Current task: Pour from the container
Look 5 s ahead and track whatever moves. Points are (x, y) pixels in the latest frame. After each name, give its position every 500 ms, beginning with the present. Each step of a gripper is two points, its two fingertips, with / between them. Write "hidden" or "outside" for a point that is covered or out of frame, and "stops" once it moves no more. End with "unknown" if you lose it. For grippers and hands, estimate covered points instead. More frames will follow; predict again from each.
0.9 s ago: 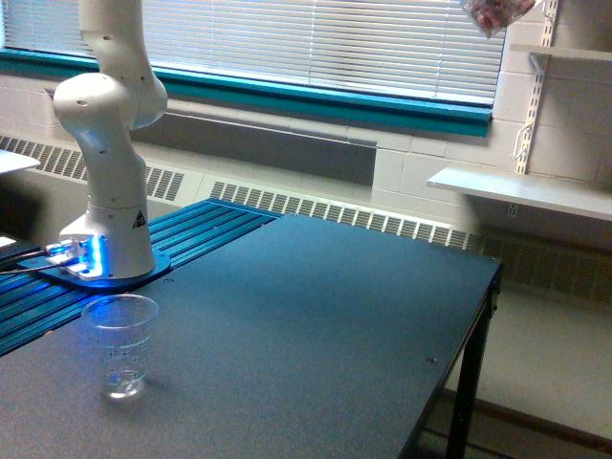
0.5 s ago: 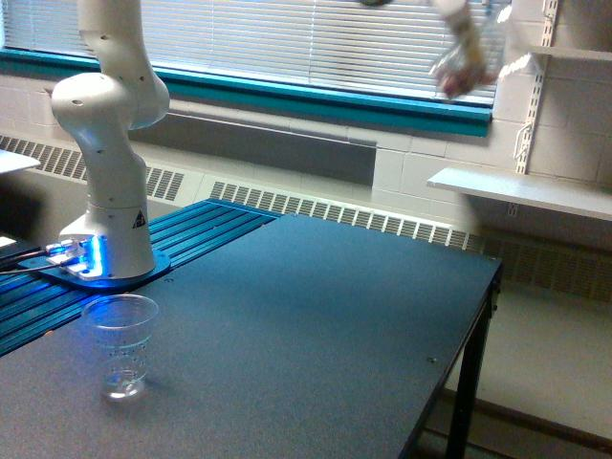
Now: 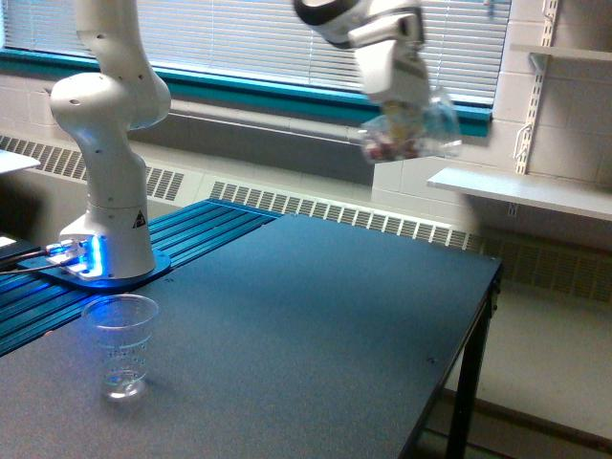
clear plastic cup: (412, 129) (308, 132) (248, 148) (191, 163) (141, 195) (119, 222) (132, 236) (142, 241) (138, 233) stops
red and white candies: (392, 148) (289, 146) (236, 157) (187, 171) (148, 196) (131, 219) (142, 236) (147, 249) (142, 260) (128, 348) (122, 382)
gripper: (403, 135)/(405, 135) (303, 135)/(307, 136) (241, 150)/(246, 150) (186, 166)/(192, 166) (142, 193)/(148, 193) (122, 220)/(127, 221) (143, 227)/(148, 227) (152, 232)/(158, 233) (150, 223)/(155, 224) (151, 226)/(156, 226) (155, 230)/(160, 230)

